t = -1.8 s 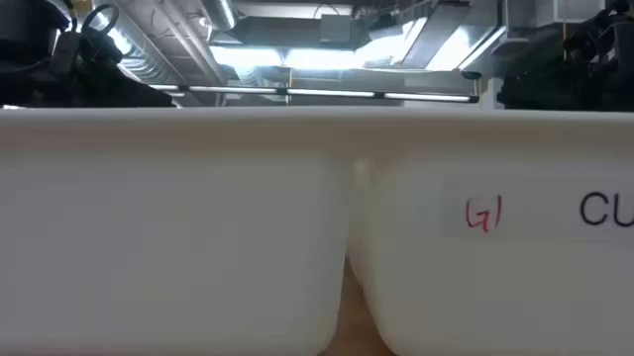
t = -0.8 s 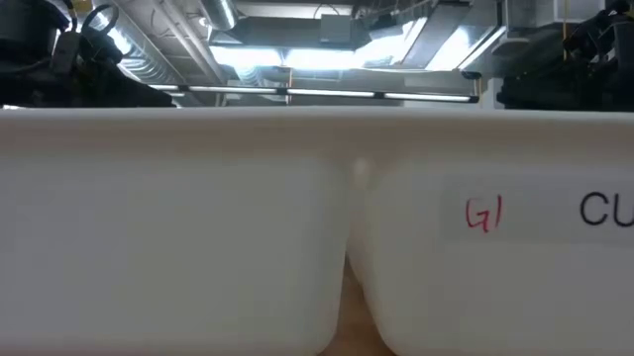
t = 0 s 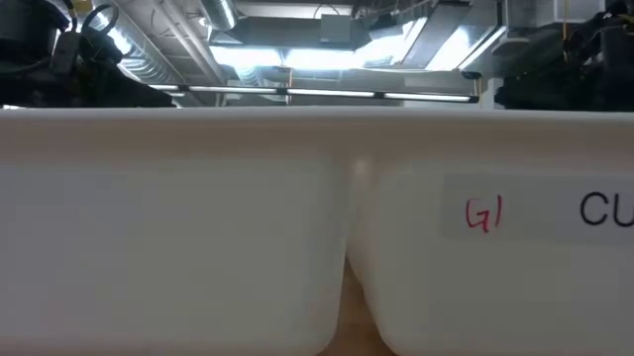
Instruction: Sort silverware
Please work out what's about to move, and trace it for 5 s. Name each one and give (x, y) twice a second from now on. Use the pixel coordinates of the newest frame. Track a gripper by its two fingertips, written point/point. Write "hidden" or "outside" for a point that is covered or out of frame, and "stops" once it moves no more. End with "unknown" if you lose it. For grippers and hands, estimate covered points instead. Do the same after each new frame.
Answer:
left gripper: (171, 97)/(175, 108) (171, 97)/(175, 108) (174, 56)/(178, 73) (158, 109)/(144, 118) (156, 164)/(125, 168) (163, 201)/(127, 204) (162, 218)/(134, 220) (164, 218)/(139, 221) (169, 208)/(138, 211) (171, 192)/(135, 196) (172, 192)/(137, 196)
right gripper: (495, 92)/(496, 102) (495, 76)/(494, 87) (495, 80)/(494, 93) stops

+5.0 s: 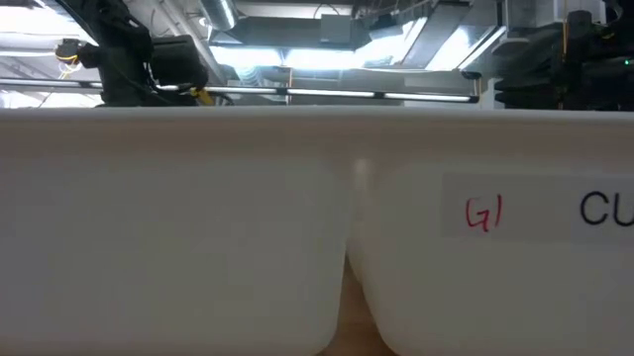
shiny metal utensil: hidden hidden hidden hidden hidden hidden hidden hidden (293, 69) (384, 64) (473, 82)
left gripper: (172, 192)/(137, 196) (166, 211)/(134, 214) (164, 220)/(141, 223) (164, 220)/(152, 222) (180, 211)/(157, 215) (178, 214)/(154, 218) (169, 217)/(159, 219) (217, 166)/(213, 170) (304, 59)/(300, 65) (404, 36)/(401, 43) (474, 69)/(471, 78)
right gripper: (494, 85)/(494, 98) (494, 85)/(494, 98) (494, 86)/(494, 99) (494, 89)/(494, 101) (494, 89)/(494, 101) (494, 89)/(494, 101) (494, 89)/(494, 101) (494, 89)/(494, 101) (495, 93)/(496, 104) (502, 99)/(504, 109) (497, 61)/(499, 75)

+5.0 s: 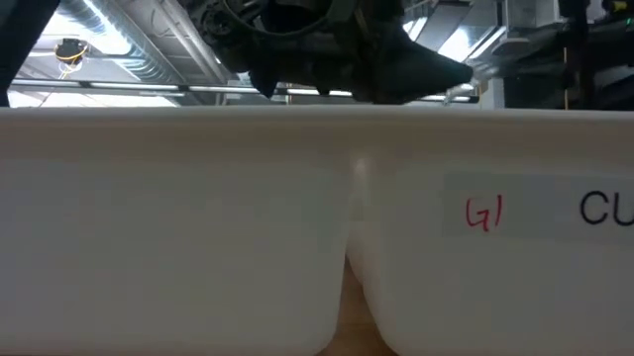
plain white plastic bin: (172, 231) (172, 231) (144, 229) (118, 227) (106, 225) stops
labelled white cutlery organizer: (493, 231) (493, 231) (463, 233) (436, 233) (424, 231) stops
left gripper: (474, 69)/(471, 78) (477, 119)/(474, 127) (455, 153)/(451, 160) (433, 175)/(429, 184) (456, 152)/(451, 164) (483, 87)/(482, 101) (481, 57)/(480, 76) (452, 49)/(450, 70) (401, 42)/(399, 61) (386, 44)/(385, 63) (385, 45)/(383, 63)
right gripper: (497, 61)/(499, 75) (519, 35)/(522, 41) (515, 47)/(520, 55) (514, 56)/(518, 66) (507, 61)/(512, 72) (510, 90)/(519, 102) (511, 136)/(527, 146) (516, 174)/(538, 180) (530, 203)/(557, 208) (545, 222)/(569, 225) (555, 230)/(565, 232)

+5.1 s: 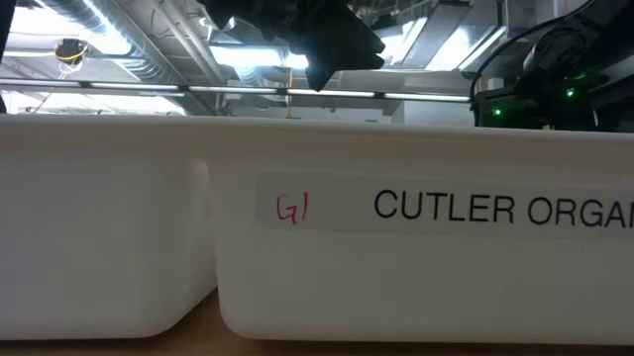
metal fork: hidden hidden hidden (417, 81) (394, 124) hidden hidden hidden hidden hidden hidden
left gripper: (385, 45)/(383, 63) (307, 52)/(293, 65) (228, 58)/(202, 67) (136, 58)/(110, 77) (76, 57)/(86, 80) (72, 79)/(56, 88) (35, 141)/(11, 147) (72, 184)/(41, 189) (73, 209)/(51, 212) (68, 197)/(59, 200) (81, 158)/(75, 162)
right gripper: (557, 231)/(564, 233) (526, 196)/(534, 199) (496, 160)/(503, 164) (430, 105)/(442, 111) (408, 139)/(419, 145) (412, 163)/(427, 169) (400, 147)/(423, 159) (371, 89)/(386, 116) (362, 71)/(374, 100) stops

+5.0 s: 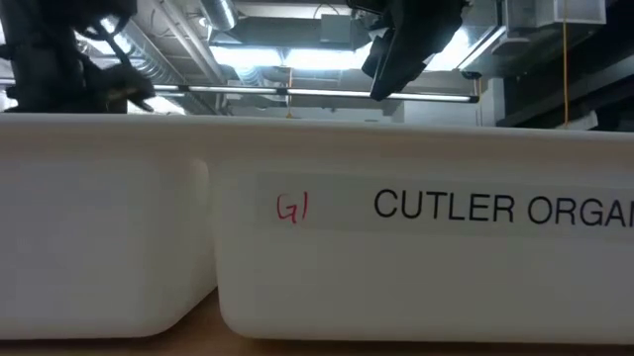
shiny metal utensil: hidden (175, 47) (286, 44) (371, 73) (393, 90) (402, 102) hidden hidden hidden hidden hidden
left gripper: (81, 158)/(75, 162) (173, 64)/(167, 72) (306, 41)/(302, 49) (390, 63)/(386, 76) (407, 92)/(402, 105) (410, 123)/(404, 133) (402, 138)/(395, 147) (414, 135)/(401, 149) stops
right gripper: (364, 70)/(375, 100) (381, 81)/(400, 119) (457, 115)/(480, 143) (467, 86)/(489, 114) (469, 122)/(495, 142) (475, 180)/(505, 187) (475, 198)/(505, 203) (470, 213)/(494, 218) stops

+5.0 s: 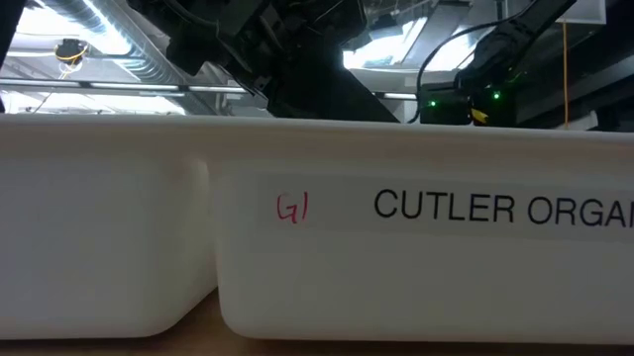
left gripper: (416, 135)/(402, 150) (416, 135)/(402, 150) (403, 116)/(393, 133) (343, 93)/(337, 113) (291, 82)/(286, 103) (271, 118)/(257, 133) (252, 154)/(229, 164) (236, 183)/(207, 188) (239, 183)/(211, 188) (241, 184)/(215, 188) (236, 189)/(211, 193)
right gripper: (470, 218)/(492, 222) (479, 234)/(486, 236) (480, 234)/(487, 236) (470, 207)/(477, 210) (458, 179)/(466, 183) (439, 143)/(449, 154) (421, 108)/(432, 125) (409, 87)/(423, 108) (425, 124)/(442, 140) (441, 161)/(462, 173) (443, 166)/(468, 180)

